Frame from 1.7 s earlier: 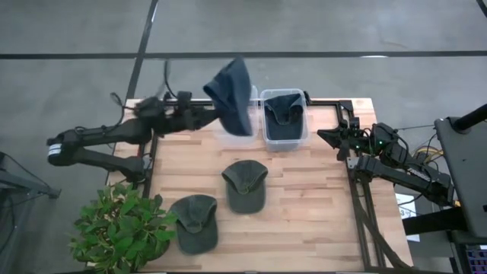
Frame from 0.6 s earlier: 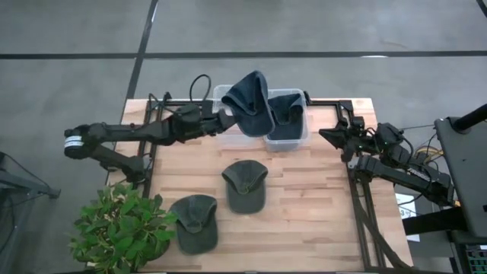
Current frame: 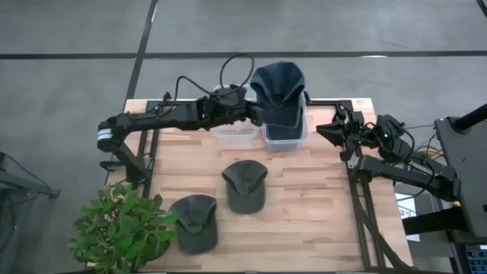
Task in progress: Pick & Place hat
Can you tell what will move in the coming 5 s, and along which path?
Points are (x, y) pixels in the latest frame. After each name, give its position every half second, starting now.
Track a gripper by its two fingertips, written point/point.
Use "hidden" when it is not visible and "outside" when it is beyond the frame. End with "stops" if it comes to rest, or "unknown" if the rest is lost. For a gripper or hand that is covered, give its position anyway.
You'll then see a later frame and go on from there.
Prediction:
blue baseball cap: (279, 93) (280, 87) (275, 80) (275, 80) (277, 82) (278, 82) (281, 87) (284, 96) (283, 104) (284, 107) (283, 108)
robot's left gripper: (262, 102)/(262, 102) (263, 98)/(263, 98) (256, 93)/(257, 93) (255, 93)/(256, 93) (257, 95)/(257, 95) (258, 98)/(260, 99) (249, 96)/(251, 97) (218, 99)/(221, 100) (209, 107)/(211, 109) (202, 116)/(204, 118) (198, 120)/(200, 122)
robot's right gripper: (317, 130)/(316, 128) (300, 121)/(301, 114) (289, 106)/(292, 101) (292, 100)/(296, 95) (289, 99)/(293, 93) (287, 95)/(288, 94) (296, 94)/(296, 94) (296, 105)/(296, 105) (293, 112)/(293, 112) (295, 116)/(295, 116) (295, 115)/(295, 115)

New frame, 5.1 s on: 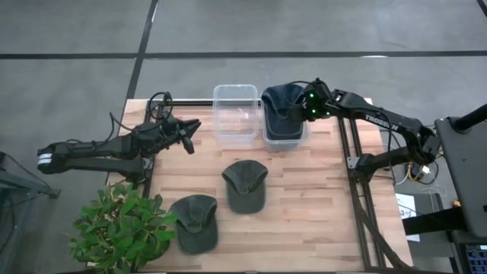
robot's left gripper: (198, 120)/(200, 122) (198, 120)/(200, 122) (198, 120)/(200, 122) (199, 120)/(200, 122) (200, 121)/(201, 123) (201, 123)/(203, 125) (203, 126)/(204, 128) stops
robot's right gripper: (294, 116)/(295, 116) (291, 118)/(295, 117) (300, 108)/(303, 107) (295, 106)/(297, 105) (292, 111)/(293, 111) (297, 104)/(298, 103) (307, 98)/(308, 97) (292, 89)/(293, 88) (287, 87)/(288, 87) (287, 91)/(288, 91) (293, 102)/(294, 101)

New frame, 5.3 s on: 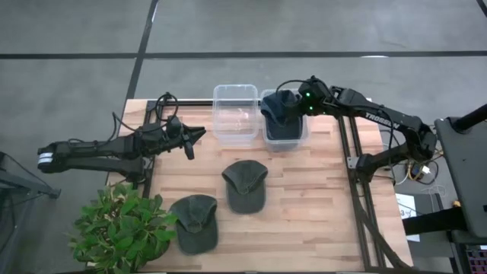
robot's left gripper: (204, 128)/(205, 130) (204, 129)/(206, 130) (204, 129)/(206, 131) (204, 129)/(206, 131) (204, 129)/(206, 131) (204, 129)/(206, 131) (208, 131)/(209, 133) (215, 142)/(217, 144) (220, 160)/(222, 162) (220, 176)/(222, 177) (225, 185)/(227, 186)
robot's right gripper: (295, 106)/(296, 106) (291, 113)/(295, 112) (293, 111)/(300, 109) (292, 109)/(297, 107) (290, 117)/(293, 115) (296, 105)/(298, 104) (316, 117)/(316, 117) (327, 129)/(327, 129) (330, 137)/(330, 137) (325, 141)/(325, 141) (323, 144)/(323, 143)

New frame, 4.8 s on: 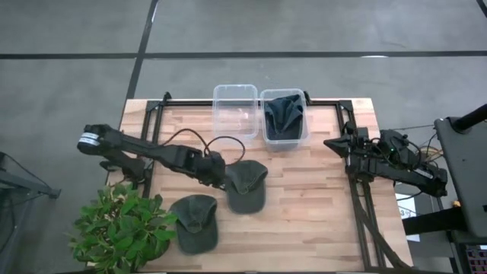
green baseball cap: (245, 186) (245, 186) (245, 186) (245, 186) (245, 186) (247, 186) (250, 187) (255, 181) (261, 147) (262, 118) (266, 110)
robot's left gripper: (222, 182)/(224, 183) (224, 186)/(227, 187) (225, 186)/(227, 187) (226, 188)/(228, 189) (228, 190)/(230, 190) (229, 191)/(232, 192) (231, 191)/(231, 191) (236, 185)/(236, 185) (240, 158)/(240, 158) (232, 122)/(232, 122) (233, 118)/(233, 118)

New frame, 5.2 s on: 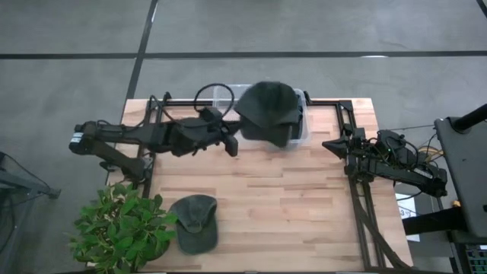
green baseball cap: (269, 111) (277, 126) (276, 132) (271, 130) (250, 113) (243, 105) (238, 102) (238, 107) (237, 112) (237, 116) (237, 118)
robot's left gripper: (241, 122)/(241, 122) (254, 131)/(254, 131) (249, 132)/(249, 132) (248, 139)/(248, 139) (227, 114)/(227, 114) (216, 102)/(216, 102) (222, 105)/(222, 105) (220, 111)/(220, 111) (219, 113)/(220, 113) (219, 114)/(221, 114) (229, 153)/(231, 153)

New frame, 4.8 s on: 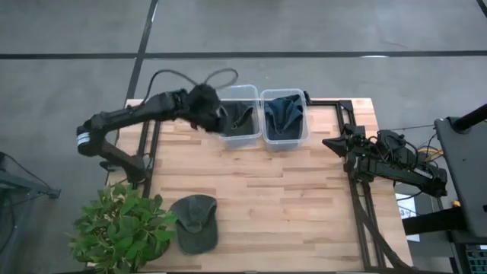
robot's left gripper: (229, 130)/(230, 130) (228, 174)/(230, 175) (210, 197)/(212, 198) (187, 203)/(189, 204) (177, 199)/(179, 199) (176, 199)/(179, 199) (171, 198)/(181, 200) (168, 211)/(181, 211) (171, 220)/(184, 219) (170, 228)/(182, 226) (179, 228)/(191, 226)

